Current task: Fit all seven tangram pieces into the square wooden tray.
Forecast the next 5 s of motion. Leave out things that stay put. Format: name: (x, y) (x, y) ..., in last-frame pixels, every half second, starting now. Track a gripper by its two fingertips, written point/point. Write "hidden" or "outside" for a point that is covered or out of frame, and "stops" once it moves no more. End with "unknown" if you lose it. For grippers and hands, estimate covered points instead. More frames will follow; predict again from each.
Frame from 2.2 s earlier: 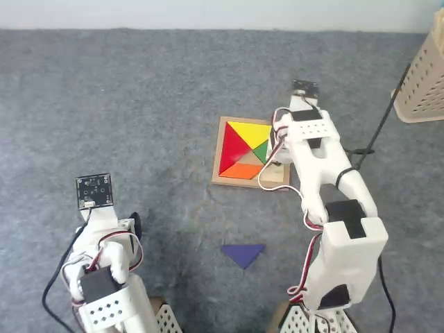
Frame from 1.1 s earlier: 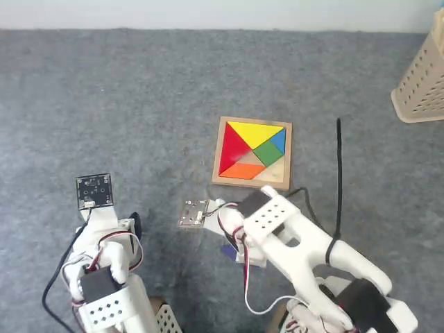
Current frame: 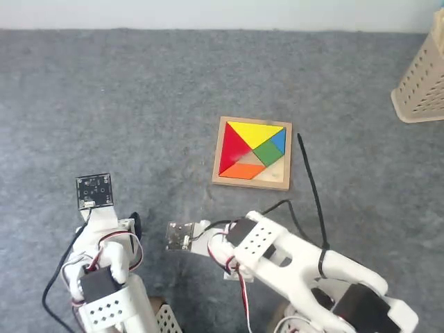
purple triangle tangram piece: hidden hidden hidden (237, 232) (236, 228) hidden hidden (240, 223) hidden hidden hidden
right gripper: (242, 262)/(243, 248) (240, 262)/(242, 248) (241, 257)/(243, 245) (251, 239)/(254, 230) (258, 225)/(264, 217) (234, 238)/(239, 227) (237, 233)/(242, 222) (244, 229)/(250, 218) (234, 224)/(244, 216) (227, 225)/(238, 219) (258, 231)/(268, 222)

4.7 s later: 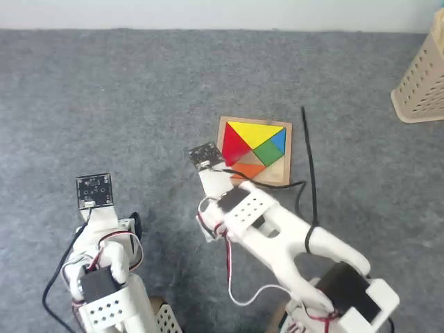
purple triangle tangram piece: hidden hidden (294, 211) (291, 208) (292, 206) hidden (307, 191) (307, 191) (307, 191) (308, 192) (311, 191)
right gripper: (225, 228)/(236, 222) (279, 232)/(289, 221) (305, 228)/(314, 216) (298, 225)/(309, 213) (298, 205)/(311, 198) (292, 211)/(305, 205) (312, 196)/(325, 191) (310, 185)/(325, 180) (292, 194)/(310, 190) (297, 201)/(315, 196) (302, 189)/(319, 184)

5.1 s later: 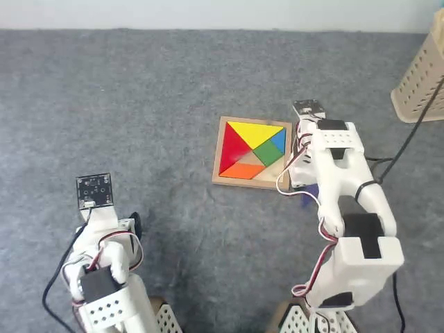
purple triangle tangram piece: (312, 191) (313, 190) (315, 190) (316, 189) (317, 189) (317, 189) (316, 189) (305, 183) (281, 166) (266, 167) (266, 167)
right gripper: (302, 186)/(320, 180) (304, 189)/(322, 183) (305, 193)/(324, 186) (306, 189)/(325, 182) (306, 186)/(325, 179) (306, 187)/(325, 181) (305, 190)/(325, 184) (295, 183)/(314, 179) (270, 165)/(290, 163) (256, 163)/(276, 166) (259, 161)/(277, 168)

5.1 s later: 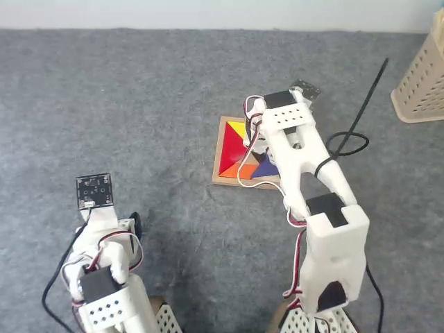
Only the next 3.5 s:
right gripper: (260, 161)/(278, 168) (261, 160)/(279, 166) (261, 160)/(280, 164) (281, 139)/(296, 139) (285, 152)/(296, 150) (298, 178)/(307, 177) (306, 196)/(315, 195) (316, 201)/(324, 201)

